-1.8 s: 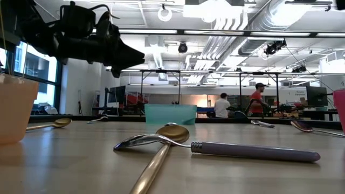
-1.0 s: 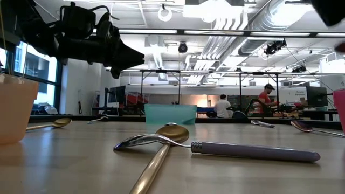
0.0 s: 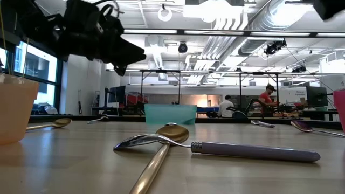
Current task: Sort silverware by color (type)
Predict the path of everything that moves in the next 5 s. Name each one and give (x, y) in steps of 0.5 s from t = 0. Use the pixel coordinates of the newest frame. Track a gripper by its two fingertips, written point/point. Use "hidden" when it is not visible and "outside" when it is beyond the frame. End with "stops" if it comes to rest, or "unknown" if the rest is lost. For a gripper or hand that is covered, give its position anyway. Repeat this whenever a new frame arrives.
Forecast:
robot's left gripper: (146, 55)/(144, 51) (150, 39)/(150, 39) (183, 55)/(182, 52) (217, 102)/(221, 97) (212, 140)/(217, 145) (207, 156)/(207, 157) (193, 66)/(192, 66) (193, 95)/(192, 91) (186, 127)/(183, 127) (192, 132)/(190, 133) (183, 149)/(180, 152)
robot's right gripper: outside (262, 37)/(262, 38) (250, 18)/(250, 18) outside outside outside outside outside outside stops

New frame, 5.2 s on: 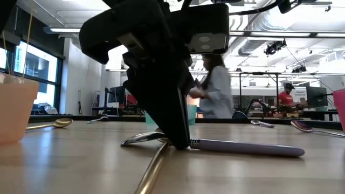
purple-handled silver spoon: (215, 145) (229, 119) (199, 38) hidden hidden (14, 49) (12, 64) hidden hidden hidden hidden
gold spoon: (158, 157) (183, 157) (190, 157) stops
robot's left gripper: (180, 151)/(179, 152) (195, 119)/(194, 119) (169, 51)/(169, 51) outside outside outside outside outside outside (47, 18)/(47, 18) (95, 90)/(95, 89)
robot's right gripper: outside outside outside outside outside outside outside outside outside (247, 6)/(247, 6) (219, 36)/(219, 36)

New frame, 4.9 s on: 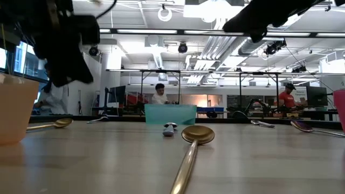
gold spoon: (190, 157) (190, 157) (190, 157) (190, 157) (197, 156) (231, 150) (283, 36) hidden hidden hidden hidden
robot's left gripper: (92, 80)/(92, 80) (83, 113)/(85, 110) (91, 107)/(92, 102) (104, 95)/(105, 90) (104, 94)/(105, 89) (102, 92)/(103, 87) (102, 91)/(102, 86) (103, 91)/(103, 86) (104, 90)/(105, 85) (121, 77)/(121, 76) (124, 78)/(124, 78)
robot's right gripper: (224, 30)/(224, 30) (201, 65)/(201, 65) (205, 67)/(205, 70) (211, 101)/(214, 114) (192, 133)/(195, 142) (204, 135)/(204, 135) (257, 33)/(257, 33) outside outside outside/(341, 65) (235, 56)/(235, 56)

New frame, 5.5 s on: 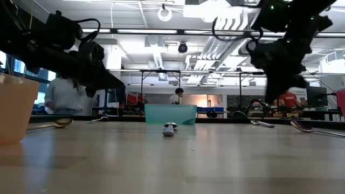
iridescent spoon: (316, 130) (315, 130) (313, 131) (311, 130) (308, 126) (270, 102) (222, 72) hidden hidden hidden hidden
robot's left gripper: (124, 85)/(124, 85) (124, 87)/(124, 87) (123, 89)/(123, 89) (123, 90)/(123, 90) (123, 90)/(123, 90) (123, 90)/(123, 90) (123, 89)/(123, 89) (123, 90)/(123, 90) (123, 90)/(123, 90) (123, 90)/(123, 90) (130, 94)/(130, 94)
robot's right gripper: (264, 103)/(264, 103) (300, 116)/(308, 118) (312, 133)/(315, 134) (303, 127)/(312, 129) (312, 135)/(315, 136) (262, 103)/(262, 103) (197, 78)/(197, 78) (171, 94)/(171, 94) (170, 105)/(171, 105) (156, 93)/(156, 93) (185, 76)/(185, 76)

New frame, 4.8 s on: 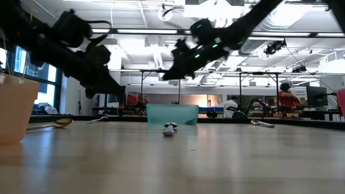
purple-handled silver spoon: (169, 129) (169, 129) (171, 130) (166, 129) (146, 109) (116, 65) (19, 43) hidden hidden hidden hidden
robot's left gripper: (125, 92)/(125, 92) (148, 99)/(149, 99) (167, 122)/(177, 118) (167, 129)/(174, 128) (167, 128)/(168, 128) (141, 75)/(141, 75) (19, 44)/(19, 44) outside outside/(3, 48) (54, 98)/(64, 98) (51, 130)/(58, 130)
robot's right gripper: (162, 79)/(162, 79) (216, 78)/(216, 78) (227, 77)/(227, 77) stops

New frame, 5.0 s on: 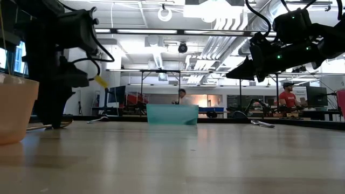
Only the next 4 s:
gold spoon: (47, 126) (87, 115) (134, 67) (140, 46) (143, 44) (170, 38) (275, 20) (334, 45) hidden
robot's left gripper: (51, 130)/(58, 130) (107, 111)/(108, 111) (144, 55)/(144, 55) (147, 29)/(147, 29) (147, 27)/(147, 27) (148, 44)/(147, 37) (145, 66)/(145, 62) (141, 78)/(142, 75) (140, 80)/(141, 77)
robot's right gripper: (226, 76)/(226, 76) (225, 75)/(225, 75) (198, 48)/(199, 54) (148, 40)/(151, 49) (138, 44)/(138, 44) (158, 41)/(158, 41) (257, 30)/(257, 30) outside outside

